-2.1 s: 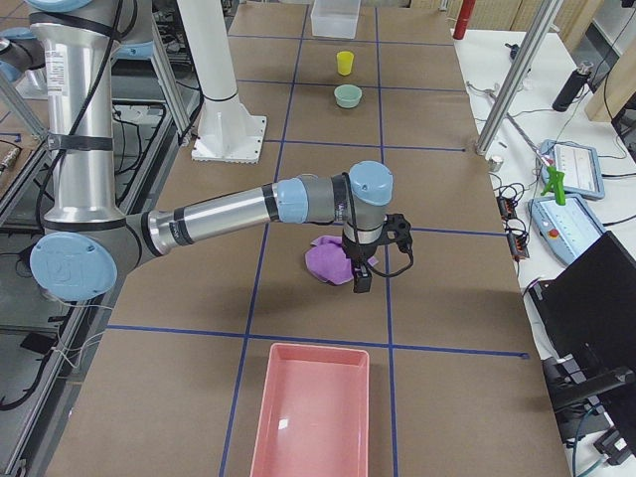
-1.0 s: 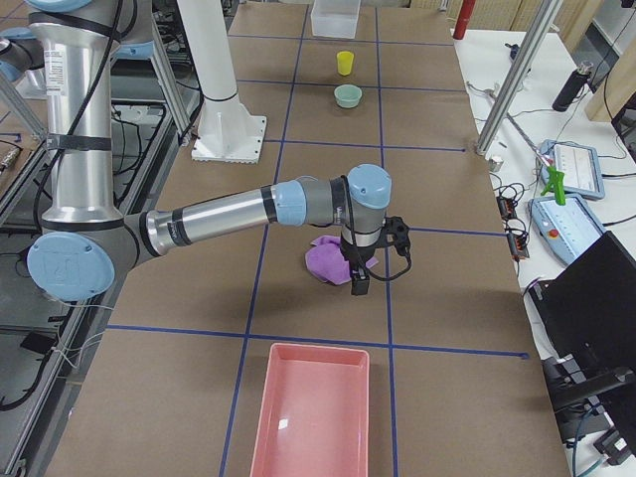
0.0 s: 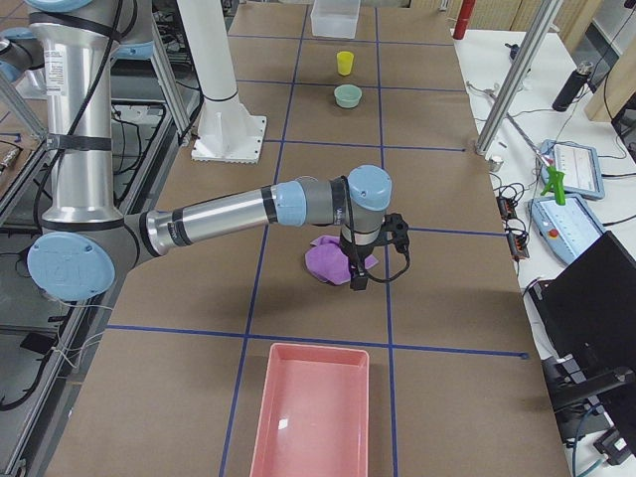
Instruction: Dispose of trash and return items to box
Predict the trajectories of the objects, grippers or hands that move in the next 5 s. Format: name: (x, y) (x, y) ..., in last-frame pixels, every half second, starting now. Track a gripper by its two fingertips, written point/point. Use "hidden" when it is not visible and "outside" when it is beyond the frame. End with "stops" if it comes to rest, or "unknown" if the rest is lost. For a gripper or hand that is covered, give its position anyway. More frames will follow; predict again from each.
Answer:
mint green bowl: (348, 95) (348, 95) (348, 95) (348, 95) (348, 96) (348, 97) (349, 99) (349, 99) (350, 94) (354, 82) (354, 55)
robot's left gripper: outside/(352, 2) (351, 27)/(356, 33) (346, 62)/(353, 70) (347, 82)/(355, 92) (346, 89)/(352, 97) (345, 90)/(346, 91) (343, 89)/(343, 89) (341, 87)/(347, 95) (344, 93)/(347, 98) (345, 92)/(345, 92) (349, 49)/(350, 49)

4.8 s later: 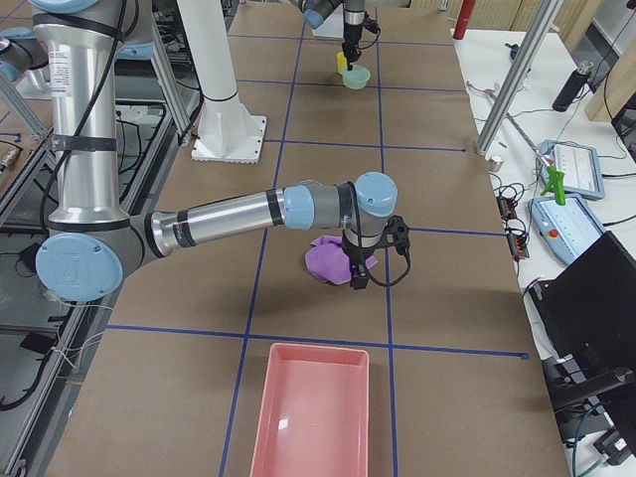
purple cloth: (337, 260) (337, 260) (337, 260) (337, 260) (337, 260) (337, 260) (337, 260) (337, 259) (342, 258) (350, 264) (351, 280)
mint green bowl: (356, 77) (353, 32) (347, 12) (340, 8) (334, 4) (334, 10) (335, 16) stops
robot's left gripper: (348, 73)/(349, 73) (350, 27)/(350, 27) (347, 3)/(347, 4) (339, 5)/(338, 5) (334, 8)/(333, 8) (335, 8)/(334, 9) (338, 3)/(336, 7) outside/(346, 2) (362, 2)/(366, 4) (355, 31)/(361, 37) (345, 50)/(349, 58)
robot's right gripper: (348, 253)/(354, 285) (348, 252)/(355, 283) (351, 247)/(356, 277) (349, 243)/(354, 272) (347, 244)/(352, 271) (347, 242)/(349, 267) (341, 241)/(342, 266) (340, 248)/(340, 258) (343, 242)/(343, 244) (358, 258)/(358, 259) (363, 273)/(363, 274)

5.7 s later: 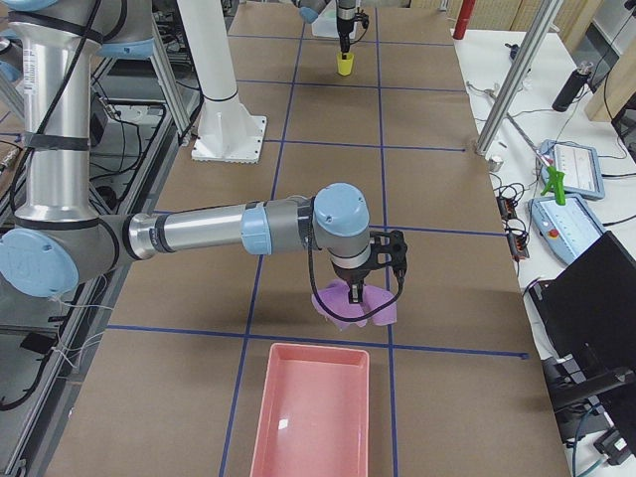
purple cloth: (353, 303) (332, 338) (311, 373) (304, 401) (309, 418) (311, 426) stops
yellow cup: (345, 63) (349, 50) (353, 37) (352, 20) (347, 7) (344, 0) (342, 1) stops
robot's left gripper: (342, 60)/(343, 64) (341, 62)/(341, 62) (348, 40)/(349, 40) (351, 19)/(351, 19) outside outside outside stops
robot's right gripper: (359, 289)/(359, 291) (353, 313)/(353, 315) (318, 364)/(318, 365) (306, 401)/(307, 404) (327, 359)/(329, 384) (347, 294)/(350, 330) (350, 271)/(352, 305) (350, 269)/(352, 302) stops

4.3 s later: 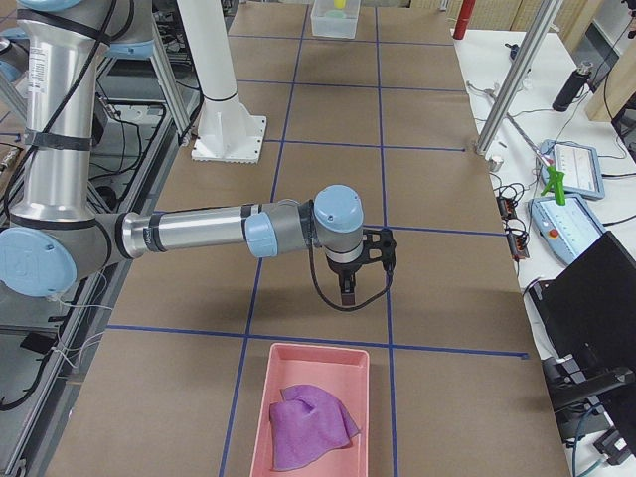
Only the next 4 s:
robot's left gripper: outside (338, 0)/(337, 1) outside outside outside outside/(353, 1) outside/(346, 3) stops

